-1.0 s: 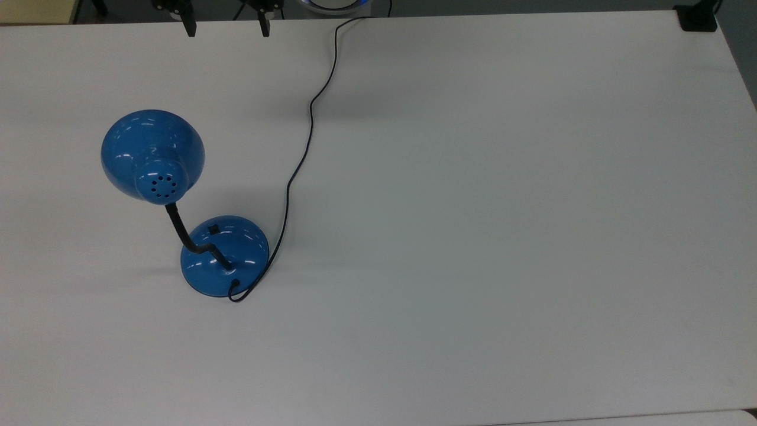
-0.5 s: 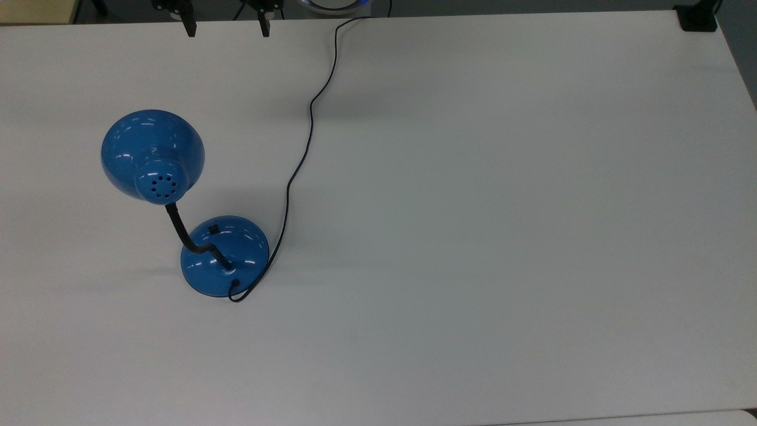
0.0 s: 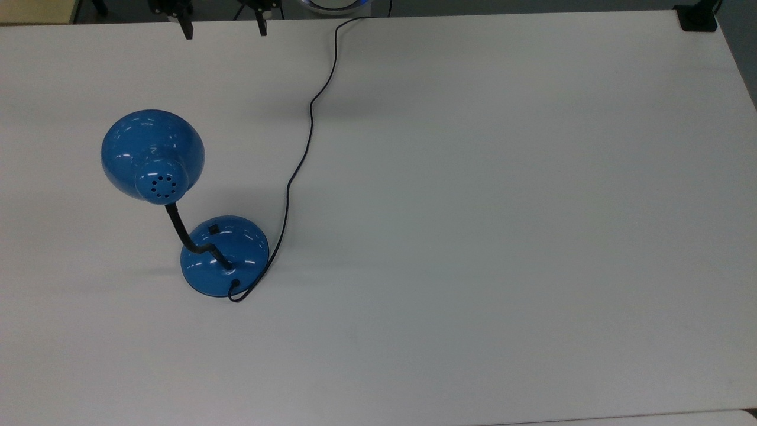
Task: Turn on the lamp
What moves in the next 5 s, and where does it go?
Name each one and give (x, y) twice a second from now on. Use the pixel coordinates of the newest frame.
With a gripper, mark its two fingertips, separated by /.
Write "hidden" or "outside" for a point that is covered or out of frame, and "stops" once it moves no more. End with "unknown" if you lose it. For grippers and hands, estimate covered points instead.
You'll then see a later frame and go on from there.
gripper: (192, 37)/(259, 33) (156, 62)/(217, 45) (176, 149)/(196, 145) (192, 194)/(193, 194) (207, 220)/(208, 220) (213, 230)/(213, 230) (215, 234)/(215, 234) (216, 235)/(216, 235) (216, 235)/(217, 235) (207, 220)/(207, 219) (190, 138)/(191, 137)

